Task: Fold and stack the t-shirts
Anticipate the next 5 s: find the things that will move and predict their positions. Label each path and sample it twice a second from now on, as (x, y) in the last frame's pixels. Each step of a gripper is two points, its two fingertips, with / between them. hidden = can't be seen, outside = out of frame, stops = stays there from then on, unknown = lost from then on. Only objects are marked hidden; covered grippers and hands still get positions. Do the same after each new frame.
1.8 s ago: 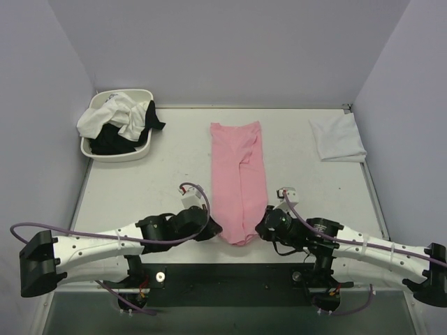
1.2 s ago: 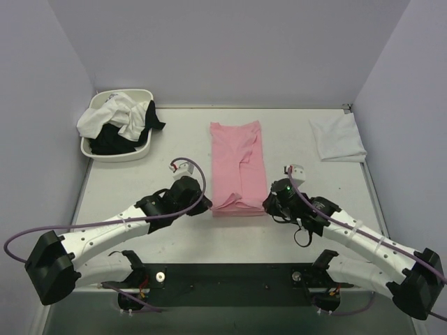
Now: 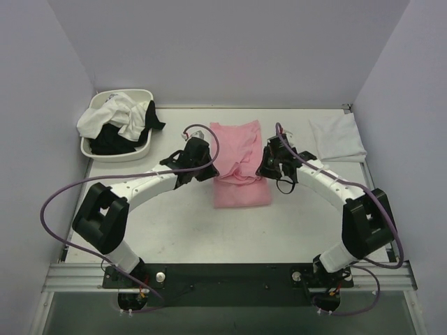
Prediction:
pink t-shirt: (239, 166) (239, 165) (239, 157) stops
robot's left gripper: (217, 173)/(217, 173) (216, 172)/(216, 172) (216, 158)/(222, 156) (209, 163)/(227, 157) (227, 173)/(242, 169) (232, 163)/(244, 160) (240, 167)/(250, 162) (246, 161)/(255, 157) (245, 168)/(255, 164) (245, 163)/(255, 158) (244, 158)/(254, 152)
robot's right gripper: (258, 173)/(259, 174) (256, 172)/(258, 172) (249, 158)/(266, 166) (239, 154)/(262, 160) (233, 164)/(254, 171) (240, 182)/(260, 191) (243, 177)/(261, 185) (243, 182)/(261, 190) stops

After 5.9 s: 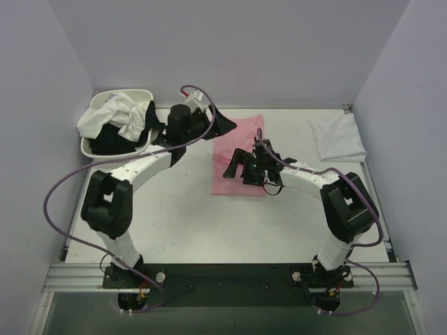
robot's left gripper: (223, 129)/(236, 125) (202, 165)/(216, 161) (199, 167)/(213, 164) (196, 166)/(210, 162) (195, 168)/(210, 164) (200, 172)/(214, 169) (203, 191)/(217, 187) (209, 188)/(221, 182) (215, 187)/(217, 185) (217, 187)/(217, 187) (214, 191)/(214, 191)
robot's right gripper: (224, 175)/(243, 182) (216, 168)/(235, 174) (215, 163)/(235, 168) (218, 160)/(237, 166) (222, 150)/(241, 157) (232, 143)/(254, 148) (255, 178)/(277, 184) (260, 178)/(281, 185) (260, 182)/(280, 189) (260, 185)/(280, 191) (259, 187)/(271, 193)

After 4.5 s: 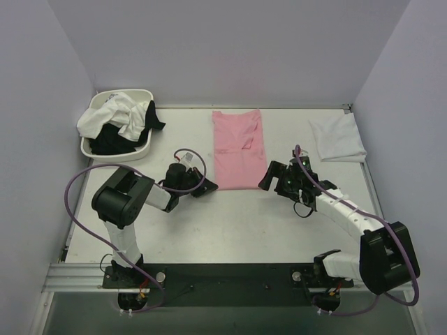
pink t-shirt: (239, 151) (237, 153) (235, 161) (231, 178) (229, 191) (230, 189) (230, 177) (228, 168) (227, 159) (224, 153) (224, 158)
robot's left gripper: (217, 186)/(217, 186) (214, 191)/(214, 191) (214, 191)/(214, 191) (211, 206)/(211, 206) (212, 231)/(212, 231) (203, 226)/(203, 226) (206, 196)/(206, 196) (204, 185)/(204, 185) (204, 161)/(204, 161) (202, 157)/(202, 157) (210, 177)/(210, 177)
robot's right gripper: (260, 185)/(280, 191) (259, 187)/(272, 193) (259, 186)/(263, 188) (259, 199)/(261, 199) (256, 231)/(257, 231) (257, 217)/(259, 217) (260, 191)/(262, 191) (253, 176)/(255, 176) (251, 158)/(253, 158) (244, 144)/(246, 145) (252, 175)/(254, 175)

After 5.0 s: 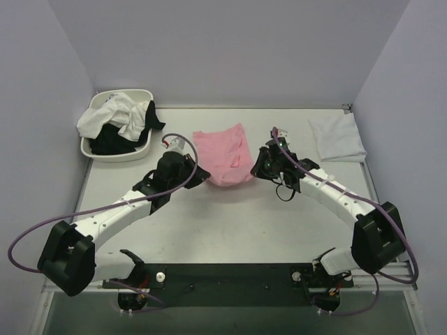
pink t-shirt: (223, 156) (232, 185) (236, 195) (235, 184) (232, 170) (229, 162) (227, 166) (235, 196) (235, 191) (236, 187) (238, 181)
robot's left gripper: (209, 174)/(209, 174) (208, 220)/(208, 220) (211, 223)/(211, 223) (210, 193)/(210, 193) (209, 171)/(209, 171) (204, 159)/(204, 159) (210, 179)/(210, 179) (214, 223)/(214, 223) (207, 196)/(207, 196) (206, 172)/(206, 172) (211, 168)/(211, 168)
robot's right gripper: (252, 172)/(254, 172) (261, 213)/(263, 213) (264, 213)/(266, 212) (262, 191)/(265, 191) (255, 165)/(257, 165) (246, 150)/(248, 150) (253, 173)/(255, 173) (261, 216)/(263, 215) (259, 193)/(261, 193) (255, 171)/(257, 171) (250, 159)/(252, 159)

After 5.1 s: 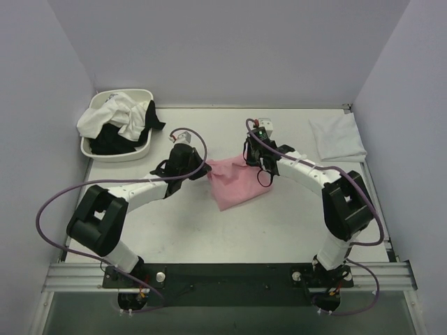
pink t-shirt: (238, 181) (237, 177) (236, 176) (237, 176) (238, 177) (239, 177) (242, 174) (245, 171) stops
folded white t-shirt: (339, 138) (339, 138) (339, 138) (339, 138) (339, 138) (339, 138) (339, 138) (339, 138) (339, 138) (339, 138) (327, 141)
robot's left gripper: (210, 167)/(210, 167) (192, 170)/(206, 161) (213, 151)/(226, 144) (228, 169)/(235, 162) (223, 183)/(228, 175) (227, 187)/(232, 180) (229, 187)/(234, 181) (231, 148)/(241, 145) (212, 180)/(226, 177) (207, 195)/(221, 193) (207, 196)/(220, 194)
robot's right gripper: (249, 159)/(251, 159) (237, 152)/(260, 154) (244, 136)/(267, 141) (237, 136)/(252, 146) (224, 137)/(235, 150) (221, 146)/(230, 160) (230, 134)/(238, 147) (250, 114)/(270, 121) (310, 135)/(330, 147) (317, 129)/(337, 142) (326, 134)/(342, 149)

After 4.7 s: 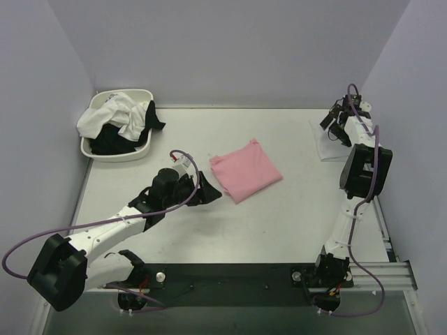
pink t-shirt: (246, 171) (246, 171) (246, 171) (237, 179) (227, 188) (227, 188) (227, 188) (227, 187) (228, 185) (225, 185) (219, 189)
folded white t-shirt: (339, 138) (321, 142) (303, 146) (290, 171) (293, 189) (293, 189) (293, 189) (293, 189) (293, 189) (293, 189) (290, 189)
robot's left gripper: (207, 195)/(221, 193) (205, 198)/(219, 196) (203, 200)/(216, 198) (201, 199)/(214, 198) (197, 194)/(211, 193) (191, 208)/(205, 205) (190, 224)/(203, 218) (200, 213)/(211, 206) (206, 207)/(211, 203) (208, 201)/(208, 201) (198, 208)/(198, 208)
robot's right gripper: (325, 130)/(343, 144) (321, 134)/(339, 147) (295, 142)/(317, 149) (271, 180)/(295, 177) (267, 182)/(294, 178) (225, 174)/(248, 172) (228, 167)/(251, 165) (237, 166)/(260, 165) (237, 167)/(260, 166) (238, 170)/(260, 170) (241, 173)/(261, 177)

